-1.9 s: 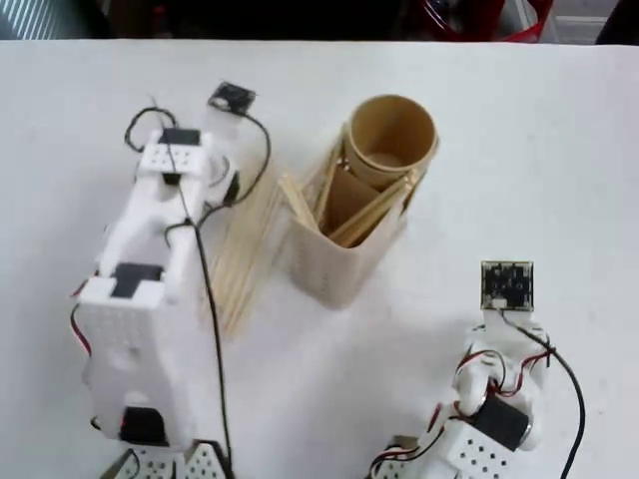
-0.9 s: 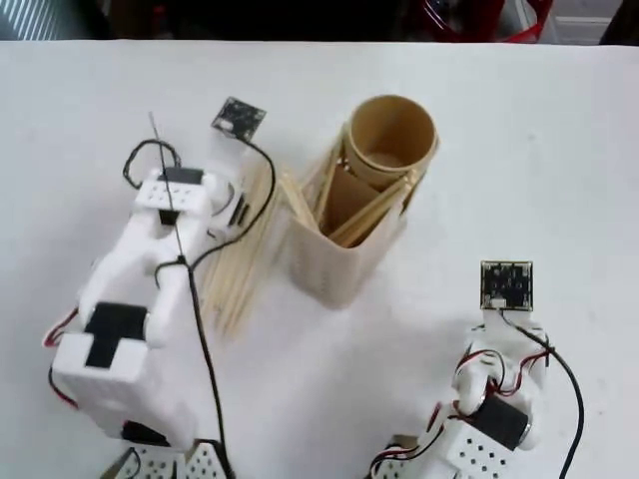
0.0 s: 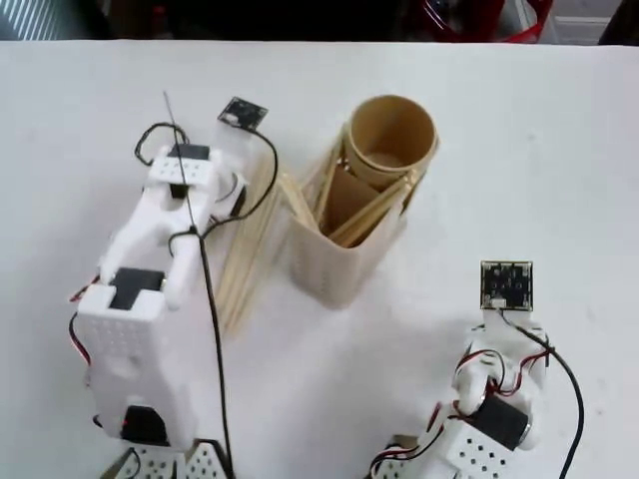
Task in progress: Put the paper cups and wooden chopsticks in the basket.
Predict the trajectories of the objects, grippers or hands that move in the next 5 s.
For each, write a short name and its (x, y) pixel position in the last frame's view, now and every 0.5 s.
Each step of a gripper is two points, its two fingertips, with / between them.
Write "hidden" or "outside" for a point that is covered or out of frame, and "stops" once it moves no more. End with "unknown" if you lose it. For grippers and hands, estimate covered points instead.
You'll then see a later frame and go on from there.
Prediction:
wooden chopstick: (226, 237) (250, 160) (274, 82) (395, 52) (356, 188) (353, 196) (350, 203) stops
wooden chopstick: (247, 249) (247, 249) (247, 249) (247, 249) (247, 249) (247, 249) (247, 249) (247, 249) (249, 248) (250, 247) (257, 236)
left gripper: (224, 236)/(231, 238) (246, 152)/(257, 157) (269, 68)/(284, 75) (397, 28)/(413, 38) (394, 22)/(416, 35) (289, 112)/(311, 121) (206, 192)/(228, 197) (215, 224)/(235, 230) (227, 236)/(247, 243) (239, 248)/(258, 255) (246, 253)/(265, 261)

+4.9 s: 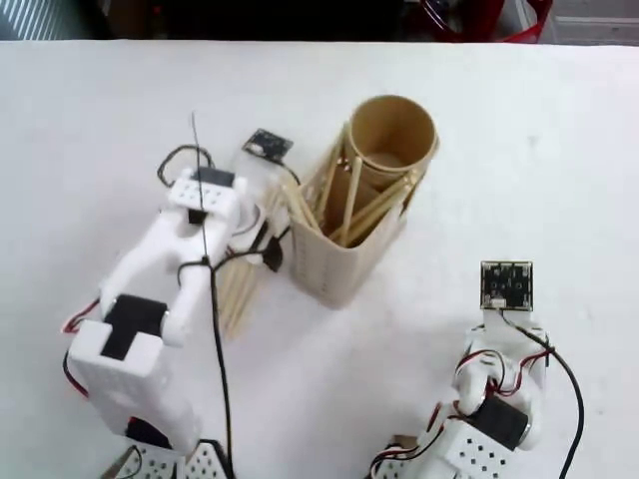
wooden chopstick: (252, 245) (281, 200) (310, 155) (316, 146) (316, 146) (314, 146) (278, 164) (219, 195) (222, 198) (226, 200) (229, 201)
wooden chopstick: (243, 245) (229, 242) (215, 238) stops
wooden chopstick: (240, 241) (226, 233) (212, 225) stops
left gripper: (249, 257)/(268, 265) (235, 237)/(254, 245) (221, 218)/(239, 224) (248, 204)/(265, 211) (272, 193)/(288, 202) (282, 184)/(293, 191) (262, 179)/(271, 183) (226, 177)/(235, 180) (209, 216)/(226, 221) (211, 247)/(227, 253) (216, 220)/(232, 225)

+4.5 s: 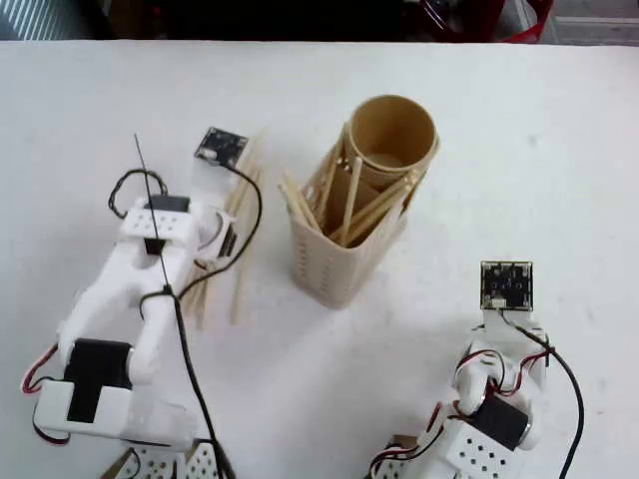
wooden chopstick: (350, 203) (350, 203) (350, 203) (350, 203) (350, 203) (350, 203) (350, 203) (347, 201) (342, 199) stops
wooden chopstick: (226, 200) (229, 201) (232, 205) (232, 206) (232, 206) (230, 176) (275, 132) (311, 127) (320, 156) (316, 210) (310, 212)
left gripper: (211, 247)/(227, 253) (216, 220)/(232, 225) (234, 221)/(251, 228) (223, 221)/(238, 225) (226, 218)/(234, 221) (226, 179)/(234, 182) (269, 134)/(279, 139) (314, 105)/(328, 113) (342, 91)/(358, 99) (339, 68)/(357, 76) (182, 118)/(206, 120)

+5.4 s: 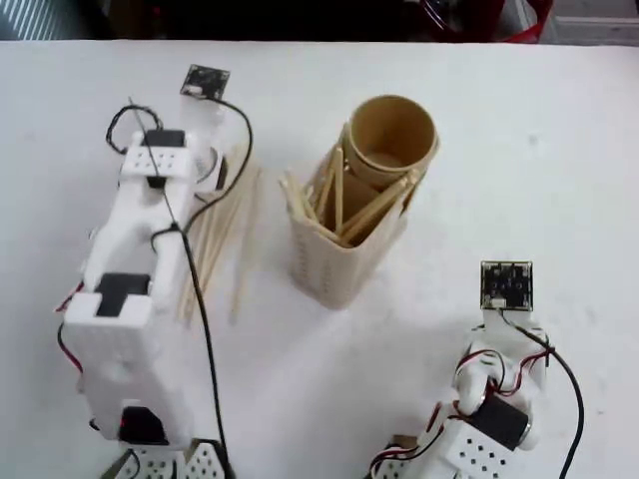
wooden chopstick: (208, 239) (210, 238) (212, 237) (217, 235) (222, 219) (247, 228) (281, 277) stops
left gripper: (202, 208)/(222, 212) (208, 214)/(226, 218) (214, 218)/(229, 221) (219, 218)/(229, 220) (222, 200)/(230, 202) (228, 164)/(237, 166) (234, 157)/(245, 160) (228, 178)/(243, 182) (223, 199)/(241, 203) (222, 198)/(241, 202) (218, 198)/(233, 202)

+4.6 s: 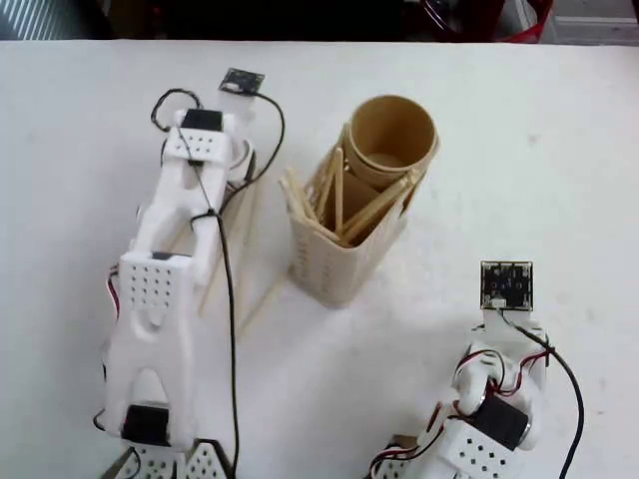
wooden chopstick: (205, 218) (206, 215) (206, 212) (231, 172) (256, 139) (266, 122) (306, 88) (404, 75) (395, 103) (319, 205) (314, 206)
left gripper: (222, 197)/(241, 201) (217, 199)/(231, 202) (213, 201)/(222, 204) (233, 161)/(241, 164) (250, 136)/(260, 143) (254, 129)/(268, 139) (299, 87)/(313, 96) (397, 73)/(410, 82) (401, 73)/(414, 82) (363, 75)/(380, 83) (304, 142)/(321, 151)

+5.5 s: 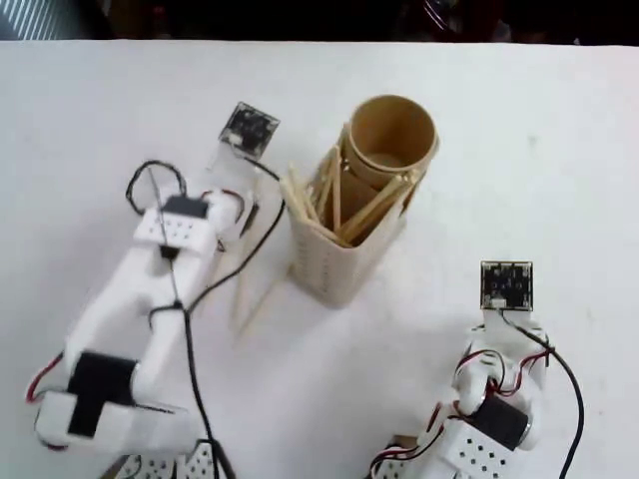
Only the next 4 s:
wooden chopstick: (336, 197) (336, 197) (336, 197) (336, 197) (335, 198) (346, 203) (379, 219) (348, 199) (343, 199)
wooden chopstick: (310, 212) (310, 212) (310, 212) (310, 212) (310, 212) (317, 216) (337, 230) (313, 213) (311, 212)
wooden chopstick: (310, 207) (310, 207) (310, 207) (310, 207) (310, 207) (316, 211) (336, 226) (312, 209) (310, 207)
beige plastic basket: (351, 226) (351, 226) (351, 226) (351, 226) (351, 226) (356, 228) (370, 235) (354, 227) (352, 226)
stack of brown paper cups: (390, 143) (390, 143) (390, 143) (390, 143) (390, 143) (399, 147) (424, 159) (394, 145) (391, 143)
left gripper: (244, 210)/(261, 219) (259, 233)/(276, 243) (246, 264)/(263, 275) (235, 270)/(251, 280) (225, 275)/(241, 284) (232, 289)/(248, 299) (253, 291)/(269, 302) (223, 286)/(240, 294) (239, 307)/(254, 314)

